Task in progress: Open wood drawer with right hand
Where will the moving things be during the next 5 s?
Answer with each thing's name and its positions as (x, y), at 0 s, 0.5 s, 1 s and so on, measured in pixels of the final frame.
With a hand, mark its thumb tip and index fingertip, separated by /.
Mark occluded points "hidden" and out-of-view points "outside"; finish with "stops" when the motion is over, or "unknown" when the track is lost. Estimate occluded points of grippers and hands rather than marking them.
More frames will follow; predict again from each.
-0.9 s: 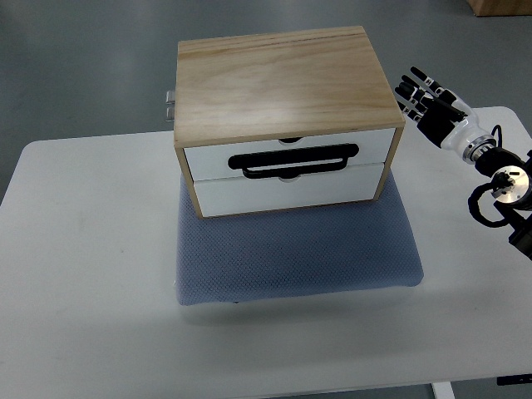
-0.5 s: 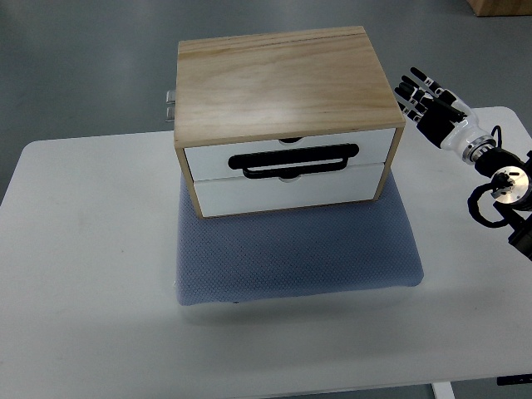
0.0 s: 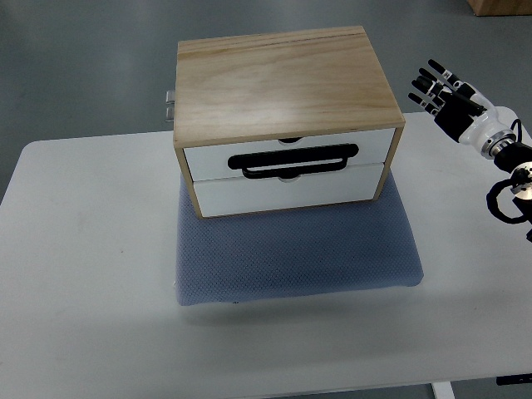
white-fronted wooden drawer with black handle: (289, 153) (289, 153) (289, 153) (289, 153) (289, 153) (289, 153) (289, 153) (289, 153) (288, 162) (291, 170) (293, 176)
black and white robot hand: (435, 116)/(409, 96) (477, 96)/(445, 72) (477, 83)/(448, 65) (426, 128)/(399, 97) (369, 181)/(334, 133) (337, 197)/(303, 148) (335, 206)/(301, 160) (336, 213)/(299, 169) (333, 230)/(299, 183) (339, 244)/(303, 196) (345, 257)/(306, 209)

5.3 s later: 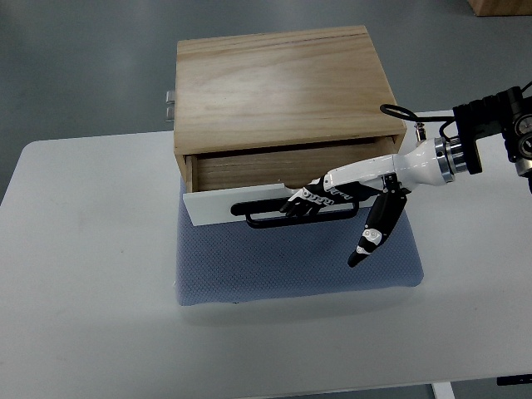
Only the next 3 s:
black and white robot hand: (349, 265)/(308, 217) (355, 278)/(309, 229) outside outside outside outside (437, 116)/(413, 96)

